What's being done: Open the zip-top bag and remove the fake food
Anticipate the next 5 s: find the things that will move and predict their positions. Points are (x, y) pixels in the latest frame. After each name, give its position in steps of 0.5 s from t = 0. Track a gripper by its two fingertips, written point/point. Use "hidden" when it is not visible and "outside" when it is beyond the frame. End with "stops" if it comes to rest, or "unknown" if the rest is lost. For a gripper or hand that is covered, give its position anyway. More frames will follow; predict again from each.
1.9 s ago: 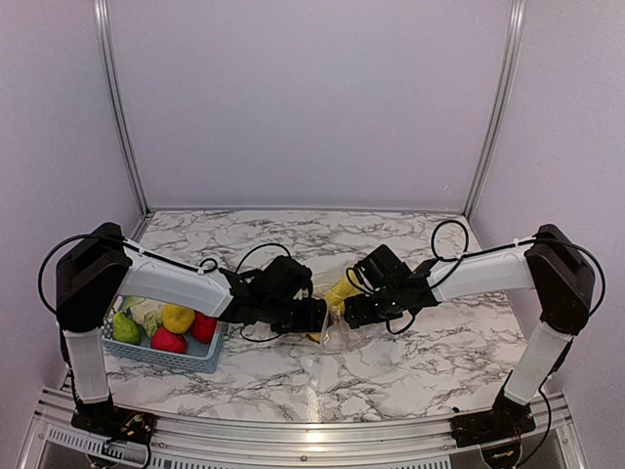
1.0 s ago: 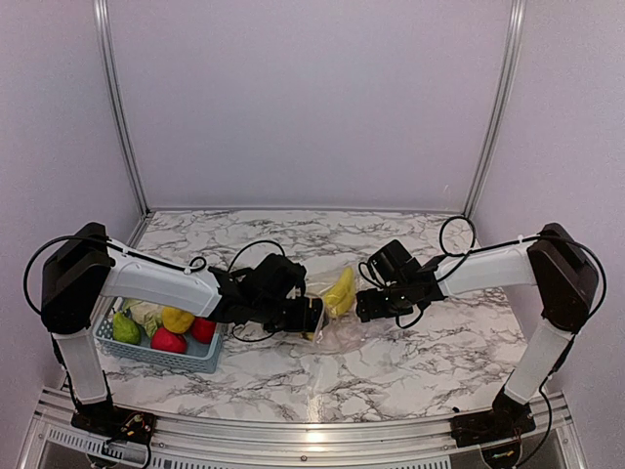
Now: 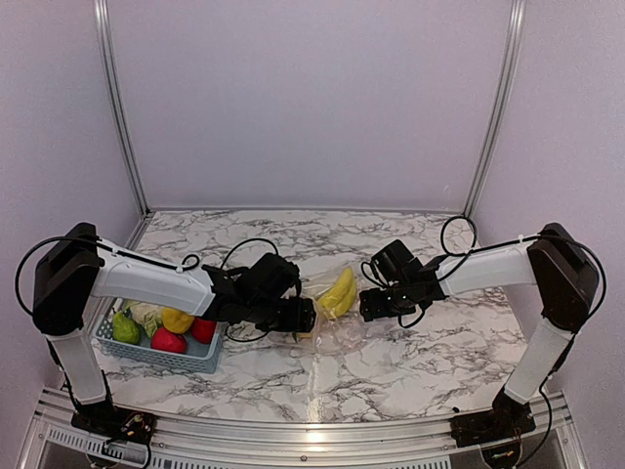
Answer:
clear zip-top bag: (333, 311) (331, 311) (327, 313) stops
round orange-yellow fruit: (304, 322) (294, 319) (274, 313) (253, 307) (232, 301) (209, 296) (208, 293) (207, 291) hidden hidden hidden
robot's left gripper: (289, 321)/(316, 321) (281, 317)/(308, 316) (262, 314)/(289, 313) (240, 308)/(268, 306) (209, 302)/(238, 296) (189, 303)/(216, 293) (187, 303)/(219, 291) (187, 303)/(224, 291) (198, 297)/(236, 287) (237, 310)/(261, 306) (258, 322)/(272, 319)
robot's right gripper: (361, 311)/(390, 306) (362, 311)/(390, 306) (362, 311)/(390, 306) (362, 311)/(390, 307) (362, 312)/(390, 308) (362, 312)/(390, 307) (361, 307)/(390, 303) (363, 305)/(392, 300) (363, 299)/(392, 294) (356, 283)/(385, 278) (347, 274)/(375, 269)

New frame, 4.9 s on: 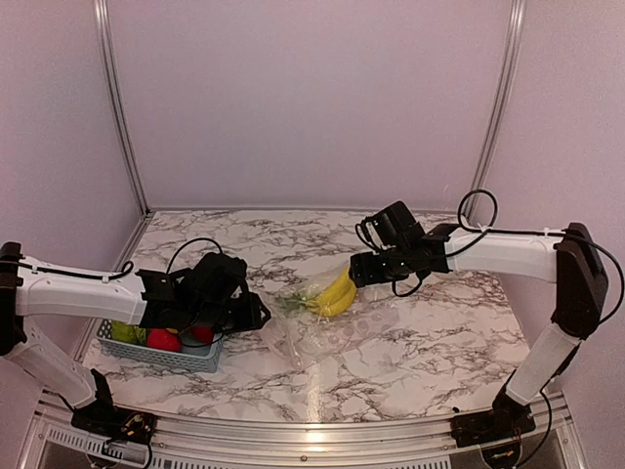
clear zip-top bag: (324, 316) (326, 316) (330, 316) (334, 316) (334, 316) (334, 316) (335, 316) (336, 316) (339, 315) stops
yellow banana bunch: (335, 294) (335, 295) (339, 298) (346, 302) (347, 302) (347, 302) (348, 304) (345, 308) (345, 311) (344, 312) (344, 316)
white radish with green leaves: (308, 293) (308, 293) (310, 293) (316, 292) (318, 291) (319, 291) (319, 291) (319, 291) (322, 291) stops
robot's left gripper: (254, 319)/(269, 316) (274, 330)/(284, 328) (285, 331)/(291, 330) (286, 330)/(294, 328) (286, 330)/(294, 327) (288, 328)/(296, 326) (288, 329)/(296, 326) (288, 328)/(298, 325) (291, 326)/(302, 322) (290, 326)/(303, 322) (291, 324)/(310, 319)
robot's right gripper: (349, 275)/(378, 271) (330, 271)/(352, 266) (320, 285)/(337, 279) (321, 293)/(343, 284) (334, 274)/(354, 266) (352, 266)/(361, 265) (358, 276)/(365, 274) (355, 283)/(369, 280) (357, 283)/(374, 279) (363, 284)/(376, 281) (354, 295)/(372, 290)

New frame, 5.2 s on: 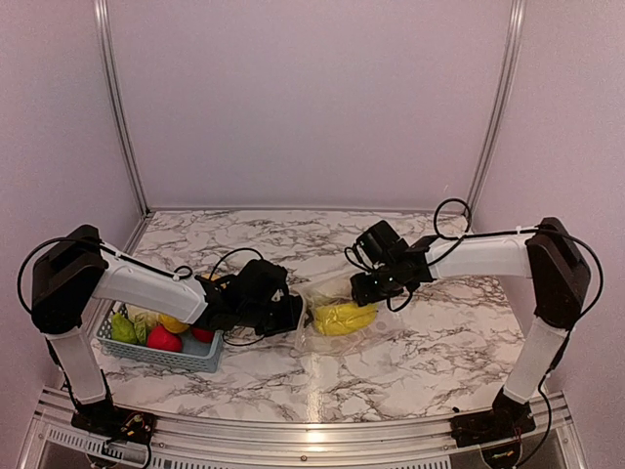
robot's left gripper: (291, 323)/(312, 317) (295, 327)/(321, 318) (298, 328)/(324, 319) (299, 328)/(325, 318) (296, 330)/(327, 318) (297, 320)/(330, 313) (285, 315)/(319, 318) (302, 307)/(333, 313) (317, 318)/(341, 324) (321, 330)/(345, 336) (327, 336)/(342, 339)
robot's right gripper: (352, 297)/(372, 292) (348, 299)/(374, 291) (368, 290)/(383, 289) (370, 299)/(381, 300) (364, 301)/(377, 302) (357, 313)/(375, 312) stops

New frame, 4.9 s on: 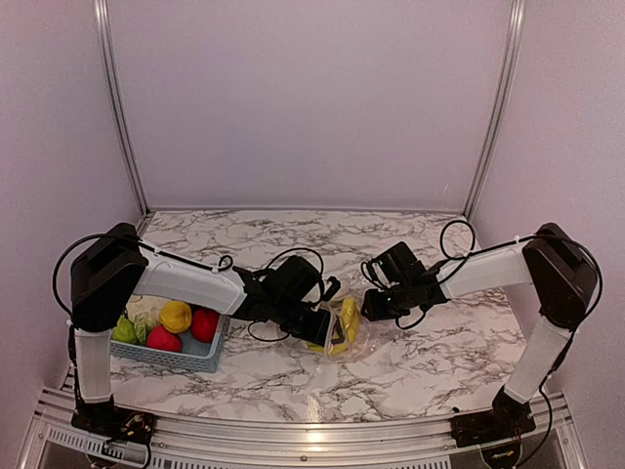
clear zip-top bag: (346, 313) (346, 312) (347, 311) (345, 312) (343, 313) (344, 312) (346, 310) (348, 309) (352, 305) (356, 301) (358, 301)
yellow banana bunch: (340, 327) (337, 324) (334, 322) (333, 324) (332, 326) (333, 327) (334, 326) (336, 325) (343, 319) (351, 312) (352, 313)
robot's left gripper: (325, 336)/(343, 340) (329, 333)/(340, 335) (326, 323)/(338, 323) (325, 329)/(337, 328) (329, 334)/(341, 333) (330, 333)/(342, 331) (331, 330)/(343, 328) (333, 329)/(345, 327) (335, 325)/(347, 324) (326, 324)/(343, 325) (329, 324)/(347, 330)
robot's right gripper: (362, 312)/(373, 311) (363, 310)/(374, 309) (369, 308)/(380, 307) (373, 295)/(394, 293) (383, 301)/(404, 302) (380, 305)/(396, 308) (384, 307)/(400, 311) (391, 308)/(392, 309) (402, 289)/(402, 289) stops

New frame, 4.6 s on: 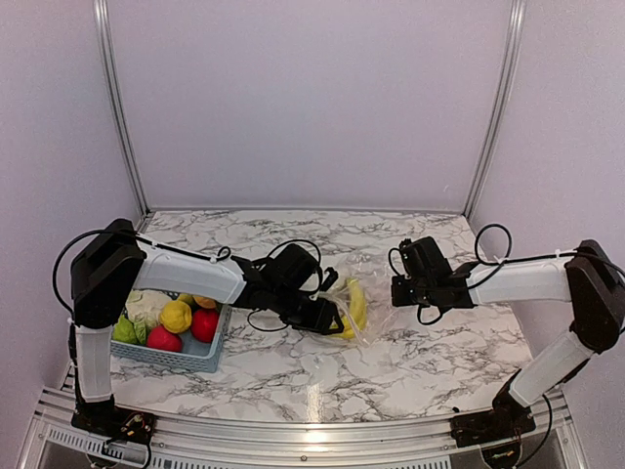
yellow banana bunch: (352, 312) (352, 314) (352, 316) (351, 312) (350, 303) (347, 306) (358, 310) (364, 314) (363, 313) stops
robot's left gripper: (325, 328)/(342, 330) (331, 324)/(348, 330) (338, 332)/(346, 336) (345, 327)/(351, 328) (341, 311)/(347, 312) (330, 310)/(336, 312) (316, 323)/(325, 326) (322, 322)/(341, 329) (319, 326)/(342, 336) (308, 329)/(330, 338) (305, 322)/(325, 326)
robot's right gripper: (400, 288)/(400, 288) (398, 290)/(398, 290) (401, 290)/(401, 290) (403, 289)/(403, 289) (408, 286)/(408, 286) (413, 284)/(413, 284) (410, 287)/(410, 287) (408, 291)/(408, 291) (408, 291)/(409, 291) (387, 285)/(411, 280) (342, 305)/(367, 291)

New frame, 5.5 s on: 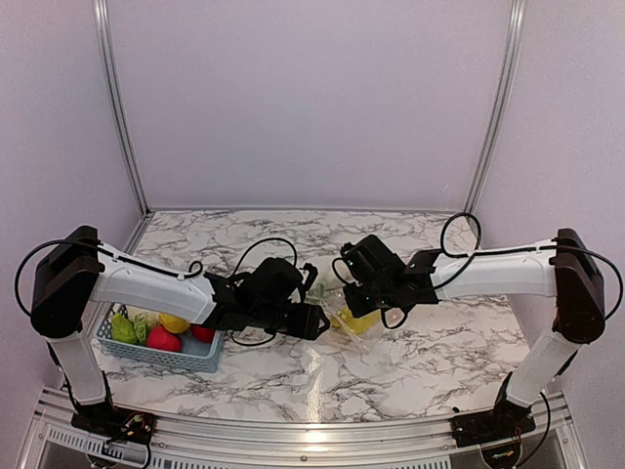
clear zip-top bag: (357, 307) (359, 307) (359, 307) (360, 307) (359, 306) (357, 304) (352, 304) (349, 305) (347, 307) (345, 306) (340, 307)
yellow banana bunch: (358, 314) (359, 315) (359, 315) (359, 315) (356, 315) (349, 313) (335, 314) (325, 315) (310, 314) (290, 312) (267, 303)
robot's left gripper: (308, 321)/(328, 325) (317, 320)/(339, 325) (323, 319)/(345, 324) (328, 318)/(345, 323) (329, 319)/(337, 321) (321, 313)/(328, 315) (305, 312)/(312, 314) (291, 315)/(297, 317) (276, 311)/(282, 313) (253, 311)/(260, 314) (231, 305)/(238, 307)
robot's right gripper: (349, 299)/(364, 292) (347, 310)/(360, 305) (341, 313)/(352, 309) (339, 313)/(348, 310) (340, 312)/(349, 309) (344, 303)/(355, 300) (343, 297)/(359, 293) (344, 295)/(362, 291) (345, 297)/(363, 293) (344, 300)/(362, 295) (343, 302)/(360, 298)

